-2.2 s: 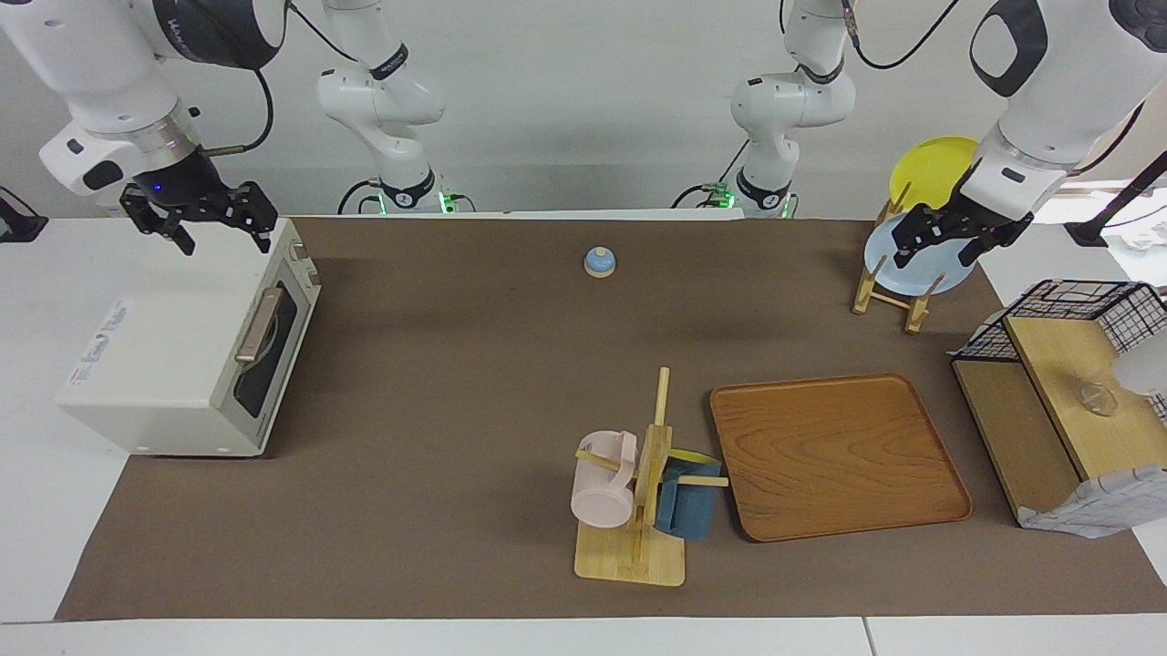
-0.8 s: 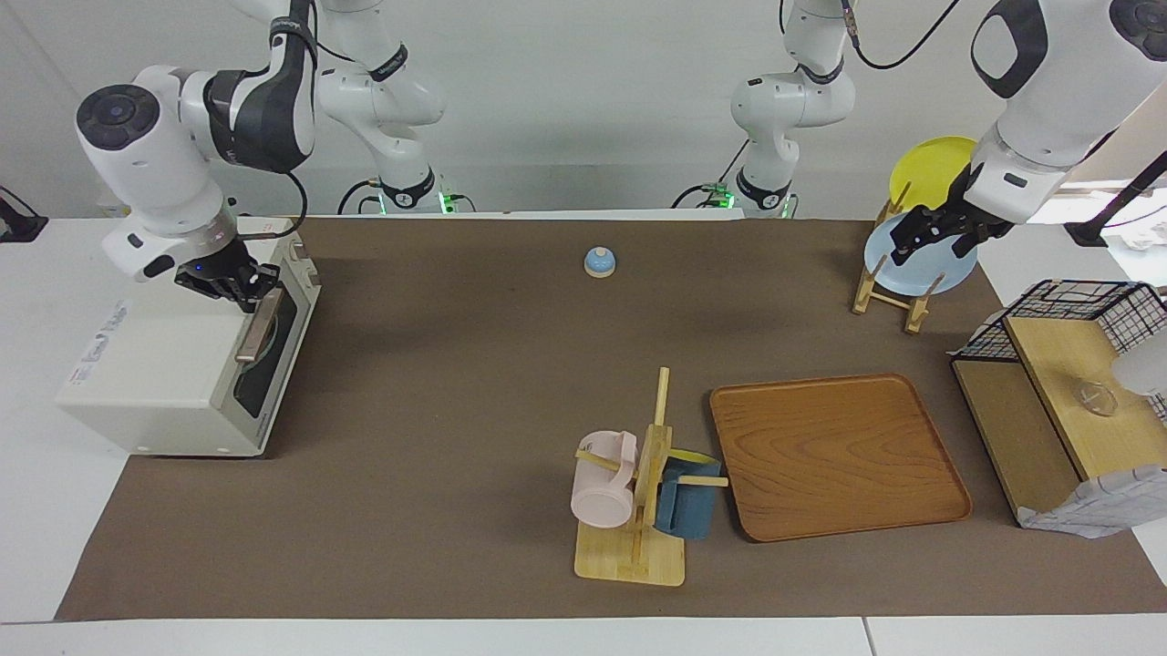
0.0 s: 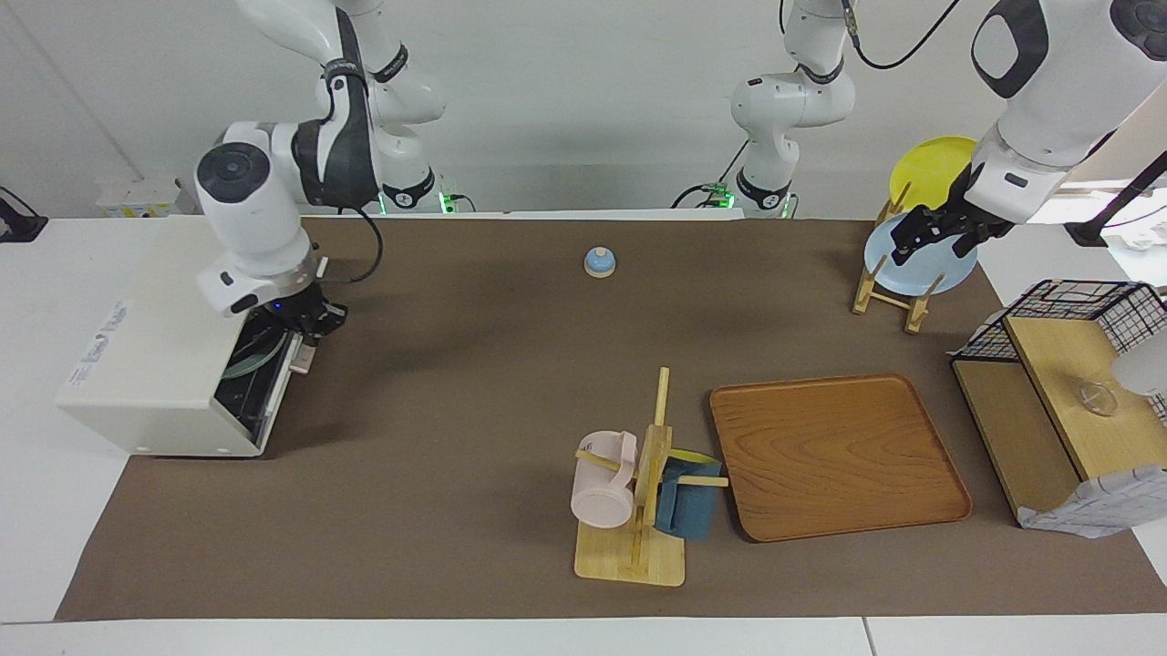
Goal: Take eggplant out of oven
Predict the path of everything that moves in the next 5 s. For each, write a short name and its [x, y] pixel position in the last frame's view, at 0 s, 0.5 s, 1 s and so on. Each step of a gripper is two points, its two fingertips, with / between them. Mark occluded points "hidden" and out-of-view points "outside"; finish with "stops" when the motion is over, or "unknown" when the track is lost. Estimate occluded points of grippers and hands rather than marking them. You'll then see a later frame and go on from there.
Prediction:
toaster oven door: [284, 355] [325, 373] stops
pale green plate: [246, 341] [261, 341] [277, 343] [285, 343] [286, 343] [286, 343] [292, 354] [423, 361] [563, 361] [614, 360] [616, 359]
dark purple eggplant: hidden hidden hidden [274, 363] [274, 363] [274, 363] [286, 367] [404, 356] [533, 344] [586, 344] [591, 342]
robot's left gripper: [901, 260]/[957, 252] [901, 260]/[957, 252] [901, 260]/[957, 252] [901, 260]/[957, 252] [901, 260]/[957, 252] [901, 260]/[957, 252] [901, 260]/[957, 252] [946, 258]/[997, 244] [969, 251]/[1014, 233] [952, 255]/[994, 235] [782, 289]/[815, 262]
robot's right gripper: [317, 343]/[317, 343] [376, 390]/[380, 391] [334, 358]/[365, 365] [298, 352]/[323, 361] [300, 356]/[323, 365] [306, 365]/[327, 373] [327, 368]/[335, 370] [469, 351]/[471, 352] [613, 380]/[614, 380] [657, 380]/[675, 392] [552, 354]/[563, 358]

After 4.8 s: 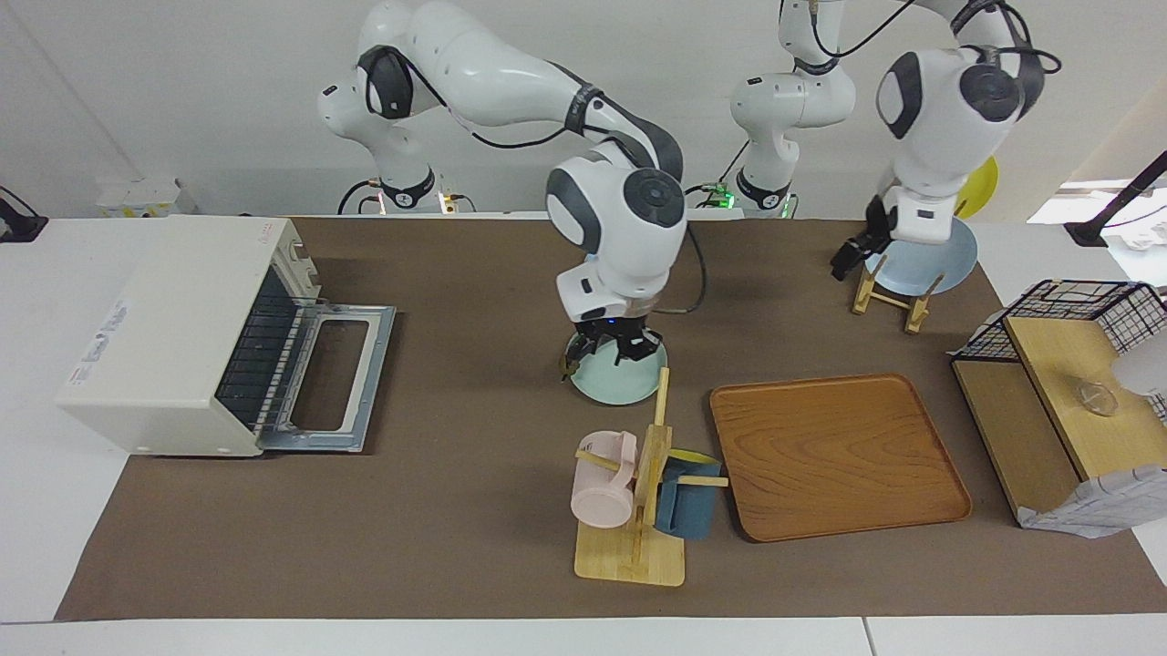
toaster oven door: [330, 377] [330, 377] [330, 377] [325, 375] [294, 360] [270, 346] stops
dark purple eggplant: [585, 346] [592, 341] [590, 342] [590, 345] [598, 337] [644, 337] [701, 348] [758, 359] [815, 370] [846, 402] [848, 433]
robot's left gripper: [846, 276]/[882, 251] [654, 318]/[679, 287] [608, 355]/[606, 314] [601, 361]/[598, 335] [605, 345]/[604, 328] [744, 363]/[751, 347] [769, 369]/[778, 353] [769, 369]/[778, 353] [811, 379]/[825, 367] [845, 407]/[864, 402] [844, 437]/[879, 432]
robot's right gripper: [603, 354]/[628, 367] [455, 365]/[456, 365] [399, 371]/[400, 371] [383, 373]/[383, 373] [301, 319]/[304, 319] [228, 254]/[273, 255] [202, 246]/[270, 248] [212, 247]/[281, 247] stops

